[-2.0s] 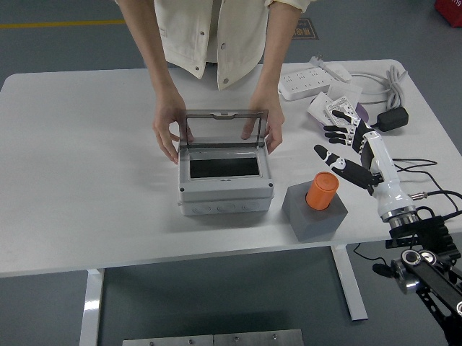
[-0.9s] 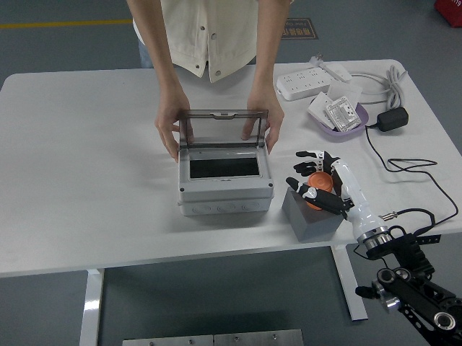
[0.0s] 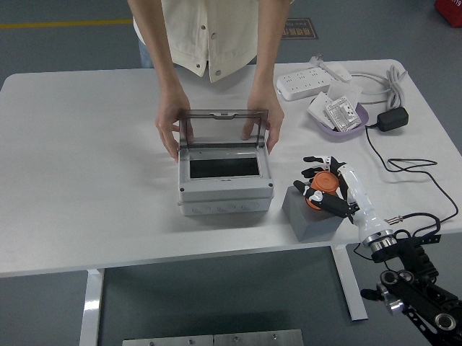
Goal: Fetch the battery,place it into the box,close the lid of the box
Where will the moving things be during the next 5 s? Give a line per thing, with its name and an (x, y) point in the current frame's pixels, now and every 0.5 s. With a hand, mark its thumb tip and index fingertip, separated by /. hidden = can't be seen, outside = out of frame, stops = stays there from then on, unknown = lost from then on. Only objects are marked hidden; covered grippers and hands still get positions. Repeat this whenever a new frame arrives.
orange cylindrical battery: (322, 190) (321, 191) (322, 192) (323, 192) (326, 188) (326, 169) (289, 157) (255, 147) (235, 142) (232, 149) (229, 150)
black and white robot hand: (295, 182)/(304, 159) (293, 185)/(302, 164) (305, 192)/(302, 180) (307, 190)/(304, 181) (307, 177)/(305, 170) (306, 158)/(305, 150) (262, 154)/(264, 145) (226, 153)/(228, 144) (206, 150)/(208, 141) (203, 157)/(205, 148) (200, 158)/(202, 149)

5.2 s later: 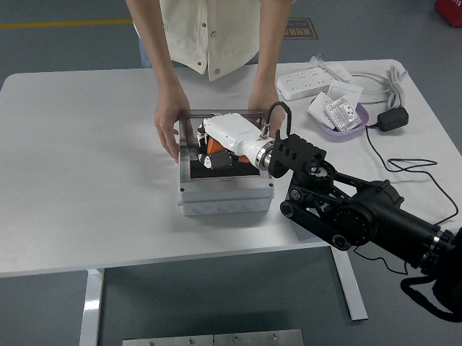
orange cylindrical battery: (229, 149) (229, 154) (228, 172) stops
transparent hinged box lid: (224, 129) (224, 129) (224, 129) (224, 129) (224, 129) (224, 129) (224, 129) (224, 130) (224, 134) (224, 142) (226, 161)
black and white robot hand: (199, 156)/(201, 148) (197, 156)/(196, 140) (192, 166)/(193, 140) (193, 158)/(196, 133) (197, 123)/(202, 99) (201, 98)/(209, 80) (209, 97)/(220, 83) (201, 113)/(215, 103) (198, 123)/(215, 113) (198, 134)/(215, 123) (199, 161)/(217, 149)

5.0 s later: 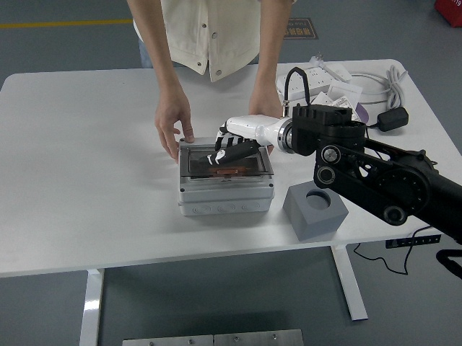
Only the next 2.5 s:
black and white robot hand: (199, 161)/(217, 149) (212, 140)/(226, 131) (257, 98)/(257, 92) (312, 95)/(308, 89) (325, 113)/(321, 109) (319, 127)/(314, 123)
human hand on the left: (191, 141)/(178, 161) (191, 141)/(178, 161) (191, 141)/(178, 161) (190, 141)/(178, 161) (180, 146)/(171, 171) (185, 153)/(175, 182)
human hand on the right: (245, 138)/(269, 154) (245, 138)/(269, 154) (245, 138)/(269, 154) (245, 138)/(269, 153) (252, 138)/(273, 161) (255, 146)/(274, 172)

